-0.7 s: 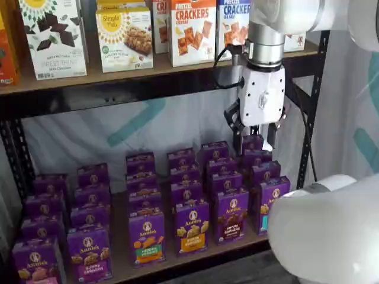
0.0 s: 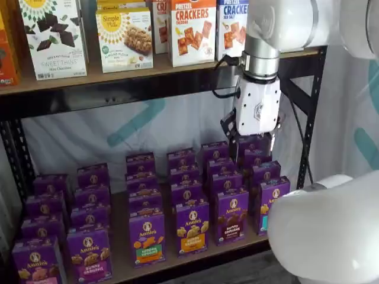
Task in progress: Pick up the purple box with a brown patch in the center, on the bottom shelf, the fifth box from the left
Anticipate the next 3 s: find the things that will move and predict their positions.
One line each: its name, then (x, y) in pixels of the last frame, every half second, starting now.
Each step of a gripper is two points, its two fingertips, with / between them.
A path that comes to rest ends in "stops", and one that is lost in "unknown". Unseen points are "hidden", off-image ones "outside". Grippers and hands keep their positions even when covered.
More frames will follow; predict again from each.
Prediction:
white gripper with black fingers: (234, 162)/(268, 157) (229, 178)/(262, 172) (224, 193)/(256, 188) (219, 206)/(250, 200) (221, 213)/(251, 207) (222, 215)/(251, 209) (219, 216)/(248, 210)

